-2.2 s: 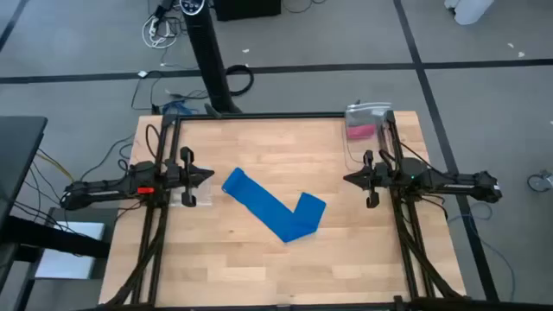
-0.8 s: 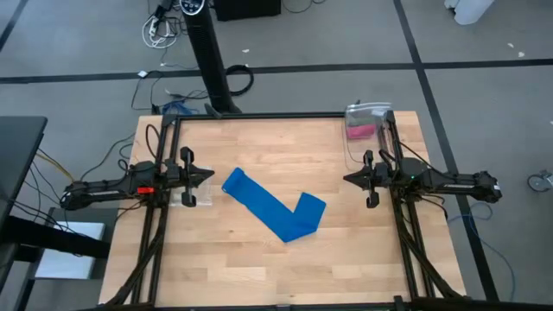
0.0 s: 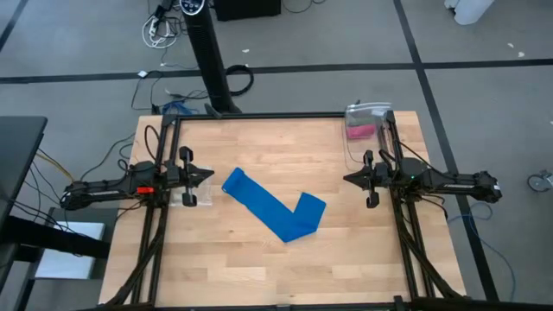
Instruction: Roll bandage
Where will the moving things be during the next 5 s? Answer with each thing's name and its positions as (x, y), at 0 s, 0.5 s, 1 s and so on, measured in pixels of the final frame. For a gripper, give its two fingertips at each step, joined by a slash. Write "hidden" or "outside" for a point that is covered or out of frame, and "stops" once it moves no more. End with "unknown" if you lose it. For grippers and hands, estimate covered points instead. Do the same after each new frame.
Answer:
robot's right gripper: (343, 178)/(343, 178) (343, 178)/(343, 178) (343, 176)/(343, 176) (350, 167)/(350, 167) (340, 179)/(340, 178) (324, 190)/(324, 186) (308, 196)/(309, 191) (303, 193)/(305, 189) (306, 193)/(306, 192) (296, 207)/(296, 206) (305, 245)/(305, 245)

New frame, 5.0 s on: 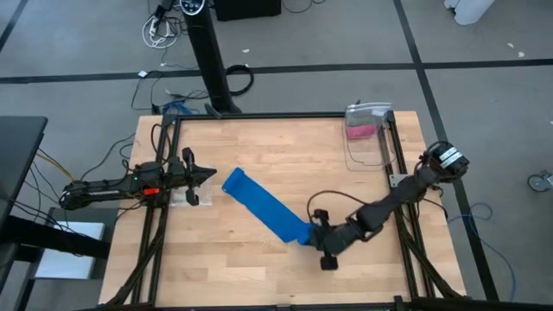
blue bandage: (273, 210) (277, 220) (281, 225) stops
robot's left gripper: (217, 172)/(217, 172) (217, 171)/(217, 172) (218, 173)/(218, 174) (221, 179)/(221, 180) (223, 191)/(223, 191) (221, 190)/(221, 192) (221, 186)/(223, 192) (221, 184)/(223, 190) (222, 182)/(225, 187) (225, 179)/(228, 184) (229, 173)/(229, 174)
robot's right gripper: (305, 245)/(305, 245) (320, 269)/(320, 269) (320, 275)/(318, 267) (305, 259)/(303, 248) (301, 252)/(300, 240) stops

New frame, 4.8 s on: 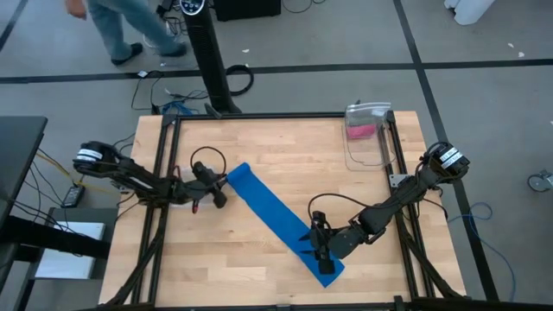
blue bandage: (284, 225) (283, 219) (282, 218) (280, 216) (279, 214) (278, 214) (278, 213) (277, 215) (270, 212) (263, 192) (265, 170)
robot's left gripper: (227, 175)/(230, 179) (231, 165)/(232, 165) (235, 160)/(235, 161) (237, 159)/(237, 160) (236, 156)/(237, 157) (236, 155)/(236, 156) (236, 155)/(236, 155) (241, 162)/(241, 162) (239, 163)/(239, 163) (244, 171)/(245, 172) (248, 182)/(248, 182)
robot's right gripper: (300, 252)/(299, 241) (299, 253)/(298, 244) (302, 255)/(300, 248) (326, 265)/(324, 256) (327, 272)/(324, 265) (326, 276)/(322, 267) (328, 272)/(325, 264) (320, 264)/(320, 264) (300, 245)/(300, 245) (282, 191)/(282, 191) (278, 141)/(278, 141)

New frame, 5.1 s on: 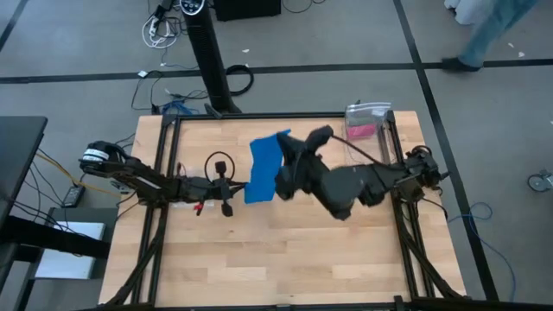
blue bandage: (266, 166) (265, 143) (270, 129) (278, 122) (281, 117) (282, 128) (277, 150) (273, 171) (264, 195) (252, 212) (245, 199)
robot's left gripper: (248, 185)/(248, 185) (247, 195)/(247, 195) (249, 199)/(249, 199) (253, 206)/(253, 206) (249, 195)/(249, 196) (253, 215)/(253, 216) (254, 234)/(254, 234) (254, 237)/(254, 237) (254, 237)/(254, 238) (249, 229)/(249, 229) (228, 199)/(229, 199)
robot's right gripper: (277, 132)/(277, 132) (279, 84)/(279, 84) (286, 49)/(286, 49) (296, 27)/(296, 27) (308, 17)/(308, 17) (304, 26)/(304, 26) (290, 58)/(290, 57) (286, 84)/(292, 74) (280, 102)/(286, 90) (277, 129)/(279, 119) (276, 153)/(276, 143)

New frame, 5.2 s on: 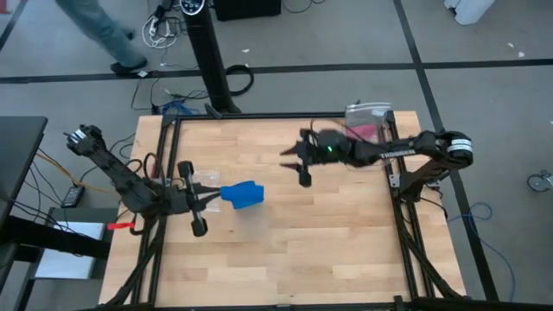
blue bandage: (243, 194) (241, 182) (240, 171) (240, 168) (236, 172) (240, 176) (247, 175) (251, 171) (255, 167) (258, 167) (261, 168)
robot's left gripper: (227, 189)/(227, 189) (219, 159)/(219, 159) (219, 148)/(219, 149) (218, 144)/(219, 145) (209, 131)/(209, 131) (206, 131)/(206, 131) (218, 138)/(218, 138) (228, 154)/(228, 154) (243, 176)/(243, 176) (251, 193)/(252, 193) (252, 202)/(252, 203)
robot's right gripper: (280, 165)/(280, 156) (276, 191)/(275, 183) (257, 203)/(255, 189) (250, 204)/(250, 196) (252, 228)/(252, 227) (260, 238)/(260, 238) (264, 223)/(264, 223) (258, 194)/(258, 194) (252, 149)/(252, 149) (249, 127)/(249, 127) (251, 123)/(251, 123)

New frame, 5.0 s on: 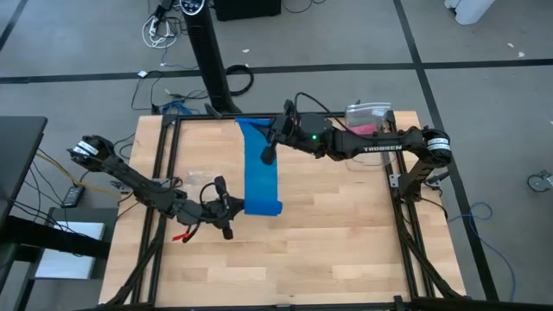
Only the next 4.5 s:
blue bandage: (261, 168) (264, 172) (266, 176) (267, 183) (267, 189) (264, 189) (260, 190) (259, 187) (259, 179) (258, 173)
robot's left gripper: (252, 202)/(252, 203) (253, 205)/(253, 206) (255, 209)/(255, 209) (255, 214)/(255, 214) (255, 215)/(255, 215) (256, 216)/(256, 217) (249, 193)/(249, 193) (244, 173)/(245, 173) (243, 164)/(243, 164) (239, 154)/(239, 154)
robot's right gripper: (251, 123)/(251, 123) (254, 131)/(254, 131) (257, 133)/(258, 130) (255, 148)/(259, 138) (266, 162)/(270, 154) (276, 166)/(277, 152) (297, 182)/(298, 168) (286, 200)/(285, 186) (266, 208)/(265, 192) (267, 195)/(267, 195)

